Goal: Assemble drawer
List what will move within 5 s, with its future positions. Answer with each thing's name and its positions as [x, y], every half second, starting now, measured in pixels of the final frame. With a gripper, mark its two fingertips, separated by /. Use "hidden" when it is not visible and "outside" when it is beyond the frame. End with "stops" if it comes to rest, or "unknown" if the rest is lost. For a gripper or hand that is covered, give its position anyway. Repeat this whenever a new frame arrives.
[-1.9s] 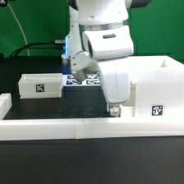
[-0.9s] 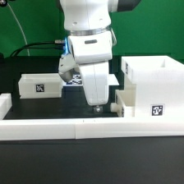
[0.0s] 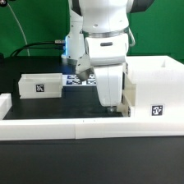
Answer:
gripper: [112, 112]/[111, 97] [92, 112]/[93, 98] [66, 95]/[71, 84] [56, 85]/[62, 75] [40, 82]/[59, 73] [33, 67]/[59, 63] [35, 68]/[62, 65] [47, 80]/[72, 79] [50, 87]/[74, 86] [54, 88]/[69, 87] [61, 87]/[62, 87]

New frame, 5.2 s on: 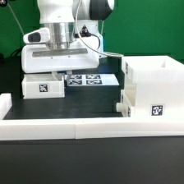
white drawer with knob: [44, 86] [48, 83] [57, 76] [62, 76] [69, 77] [76, 79] [82, 81] [88, 84] [93, 86] [94, 86] [98, 88]
gripper: [61, 87]/[62, 87] [66, 83]/[67, 83] [75, 75]/[77, 75] [79, 74]/[81, 74] [79, 75]/[80, 74] [79, 76]/[80, 76] [81, 78]/[81, 78] [90, 82]/[90, 82] [89, 83]/[89, 82] [89, 83]/[89, 83] [89, 85]/[89, 84]

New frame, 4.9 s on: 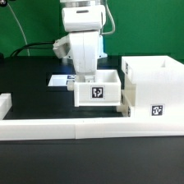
white drawer with knob: [97, 88] [104, 87] [106, 88] [109, 89] [109, 89] [110, 89] [110, 89] stops
gripper: [89, 85]/[89, 84] [95, 84]/[95, 83] [96, 85]/[96, 85] [99, 86]/[99, 85] [99, 86]/[99, 85] [103, 86]/[103, 85] [101, 86]/[101, 86] [102, 86]/[102, 86] [99, 86]/[99, 86] [99, 87]/[98, 86] [98, 87]/[97, 86]

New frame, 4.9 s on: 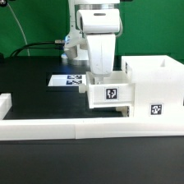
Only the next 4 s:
white drawer with knob: [110, 90] [118, 89] [124, 88] [124, 88] [124, 88] [124, 88] [127, 88] [142, 87] [147, 87]
gripper: [98, 87]/[97, 86] [106, 86]/[106, 85] [109, 85]/[109, 84] [111, 76]/[107, 70] [82, 75]/[80, 69] [67, 88]/[66, 79] [88, 90]/[87, 81] [108, 93]/[106, 83] [107, 94]/[106, 83]

